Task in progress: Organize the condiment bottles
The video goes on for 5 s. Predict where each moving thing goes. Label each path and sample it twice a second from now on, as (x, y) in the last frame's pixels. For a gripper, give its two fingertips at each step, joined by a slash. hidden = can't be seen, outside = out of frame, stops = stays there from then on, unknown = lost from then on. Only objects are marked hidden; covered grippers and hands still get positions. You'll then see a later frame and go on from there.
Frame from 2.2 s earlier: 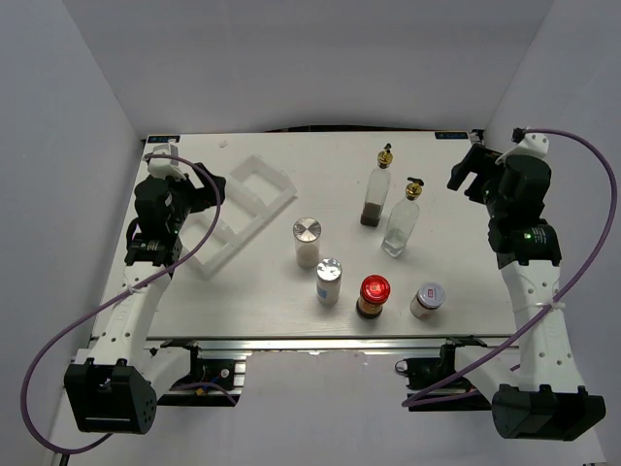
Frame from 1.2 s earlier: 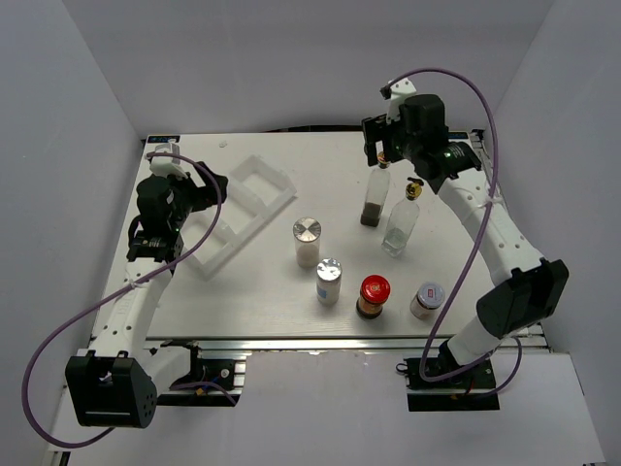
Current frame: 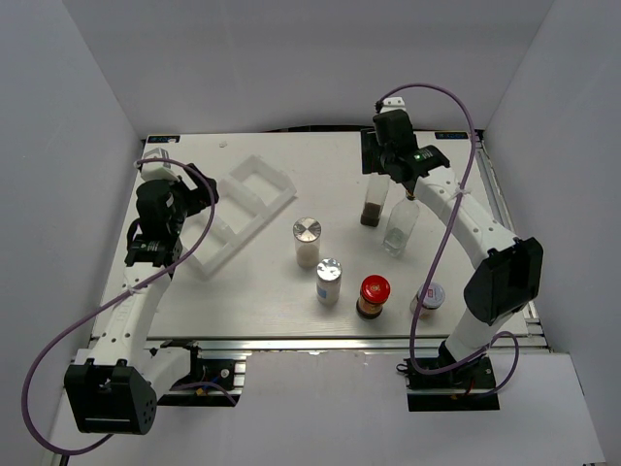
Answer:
gold-spout glass bottle with dark contents: (376, 190) (372, 188) (338, 160) (278, 137) (256, 148) (253, 155) stops
robot's left gripper: (184, 192)/(213, 181) (180, 195)/(210, 183) (179, 197)/(208, 184) (178, 194)/(206, 180) (177, 193)/(205, 178) (180, 188)/(207, 174) (180, 183)/(207, 170) (183, 183)/(210, 170) (179, 183)/(205, 168) (191, 192)/(218, 179) (208, 197)/(237, 187)
robot's right gripper: (369, 162)/(394, 160) (372, 161)/(386, 160) (327, 112)/(340, 106) (259, 102)/(270, 94) (236, 108)/(246, 99) (230, 127)/(238, 117) (231, 127)/(240, 117) (228, 132)/(248, 108) (257, 123)/(282, 100) (362, 142)/(401, 135) (405, 196)/(443, 196)

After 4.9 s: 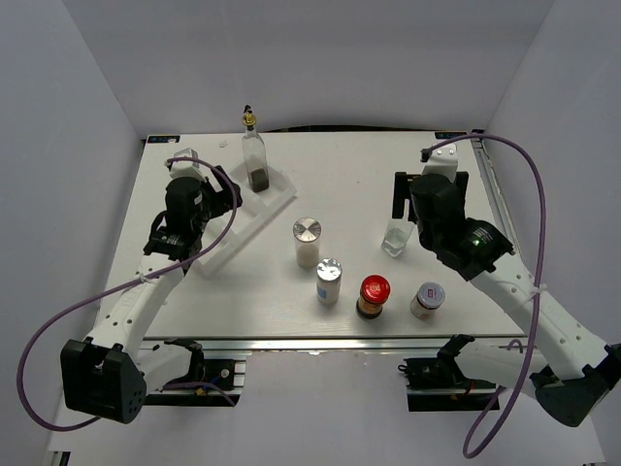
clear gold-spout glass bottle: (402, 220) (402, 220) (401, 219) (380, 202) (323, 167) (288, 157) (271, 161) (259, 166) (262, 169) stops
robot's left gripper: (208, 197)/(237, 187) (204, 196)/(234, 187) (204, 196)/(234, 187) (199, 197)/(230, 187) (191, 201)/(221, 188) (180, 202)/(210, 187) (178, 202)/(207, 187) (176, 203)/(206, 187) (178, 203)/(208, 188) (188, 203)/(217, 191) (240, 205)/(269, 206)
robot's right gripper: (404, 195)/(442, 195) (399, 195)/(432, 196) (406, 183)/(419, 183) (375, 167)/(387, 163) (304, 127)/(315, 120) (261, 125)/(270, 117) (252, 123)/(262, 115) (238, 128)/(248, 120) (246, 140)/(259, 131) (251, 133)/(278, 116) (320, 172)/(351, 160)

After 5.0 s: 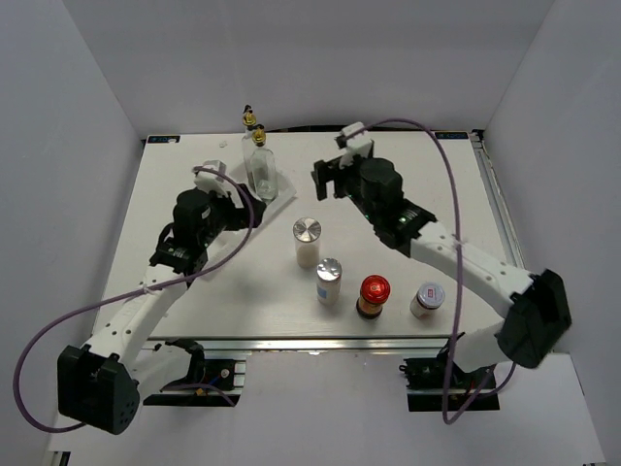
steel-lid shaker with beige contents: (308, 242) (308, 242) (308, 242) (311, 243) (311, 243) (302, 238) (282, 228) hidden (219, 189) stops
robot's left gripper: (236, 204)/(264, 204) (279, 216)/(306, 224) (291, 218)/(319, 228) (298, 214)/(327, 225) (298, 221)/(327, 234) (301, 225)/(325, 235) (251, 201)/(279, 202) (214, 175)/(241, 169) (203, 179)/(228, 172) (201, 179)/(229, 170) (196, 177)/(225, 165)
robot's right gripper: (313, 171)/(344, 158) (407, 189)/(440, 195) (413, 194)/(446, 200) (415, 196)/(448, 202) (416, 196)/(449, 202) (417, 197)/(450, 204) (421, 198)/(454, 205) (423, 198)/(457, 205) (425, 199)/(459, 206) (427, 199)/(460, 206) (413, 203)/(446, 206)

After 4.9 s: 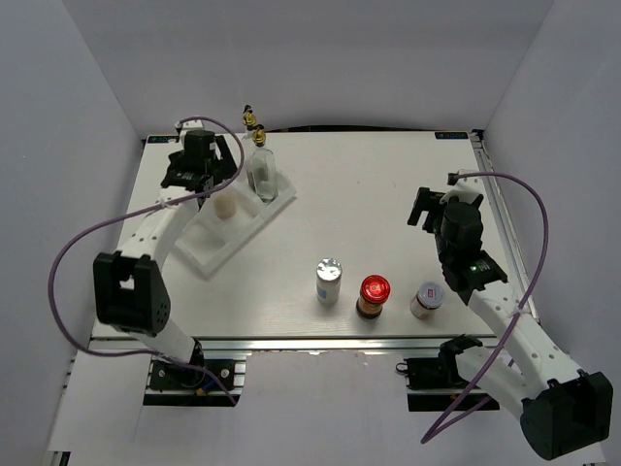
silver-lid shaker with blue label: (329, 282) (329, 282) (329, 282) (323, 272) hidden (233, 193) (233, 197) (233, 201) stops
robot's left gripper: (198, 178)/(228, 167) (274, 216)/(305, 218) (322, 259)/(348, 275) (317, 260)/(337, 271) (245, 195)/(269, 193) (220, 184)/(242, 179) (220, 190)/(241, 184) (217, 199)/(246, 189) (210, 179)/(241, 168) (296, 196)/(328, 205) (350, 250)/(377, 271)
robot's right gripper: (417, 201)/(451, 204) (400, 211)/(431, 214) (395, 222)/(426, 225) (396, 220)/(427, 222) (398, 221)/(429, 222) (400, 221)/(432, 223) (400, 221)/(432, 223) (399, 223)/(430, 225) (398, 224)/(429, 226) (407, 247)/(439, 251) (418, 250)/(451, 257)

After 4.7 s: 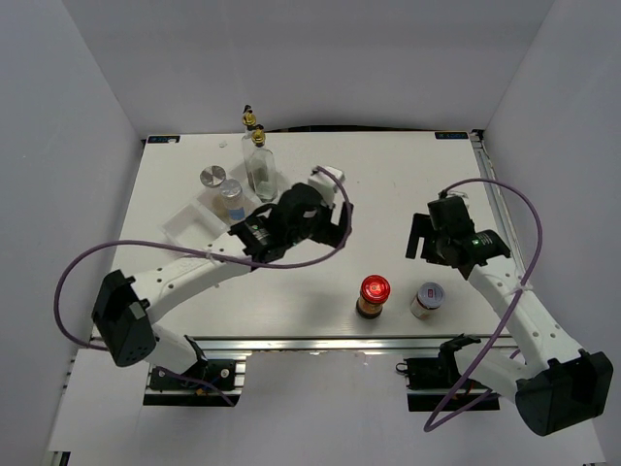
red-lid sauce jar: (373, 296) (373, 296) (370, 293) (367, 289) hidden (187, 205) (183, 212) (180, 218) stops
robot's left gripper: (321, 215)/(351, 229) (357, 259)/(383, 281) (364, 283)/(386, 303) (339, 263)/(362, 276) (207, 198)/(234, 188) (163, 203)/(187, 188) (169, 215)/(191, 202) (168, 222)/(189, 208) (162, 221)/(184, 204) (149, 202)/(174, 180) (228, 172)/(260, 173)
robot's right gripper: (412, 251)/(445, 257) (419, 248)/(452, 256) (418, 248)/(450, 256) (417, 248)/(449, 256) (415, 247)/(447, 254) (415, 247)/(447, 255) (415, 249)/(447, 256) (409, 260)/(440, 266) (412, 278)/(444, 286) (415, 290)/(446, 297) (414, 292)/(439, 296)

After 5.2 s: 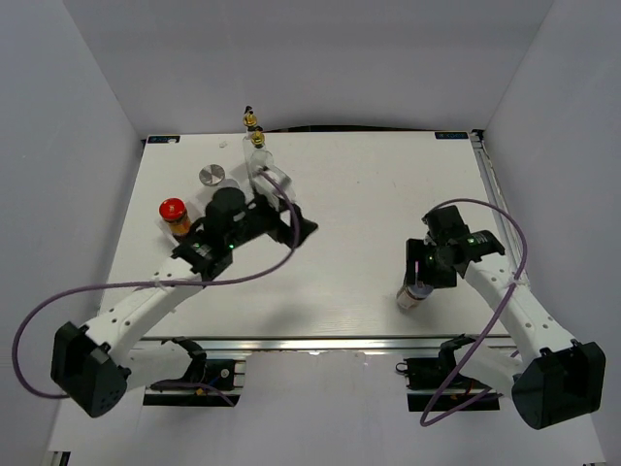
small white-lid jar: (414, 291) (387, 266) (380, 266) (378, 262) (375, 256) (338, 226) (213, 226) (187, 236) (187, 231) (188, 226) (189, 224)
robot's left gripper: (295, 205)/(318, 225) (367, 262)/(367, 294) (384, 248)/(385, 281) (388, 255)/(389, 278) (386, 246)/(389, 269) (359, 232)/(374, 249) (205, 225)/(227, 213) (171, 241)/(189, 222) (177, 235)/(194, 219) (180, 231)/(197, 215) (180, 228)/(196, 211)
robot's right gripper: (405, 284)/(429, 286) (382, 260)/(403, 256) (372, 261)/(391, 256) (370, 258)/(389, 252) (370, 236)/(395, 231) (385, 227)/(416, 228) (394, 232)/(425, 237) stops

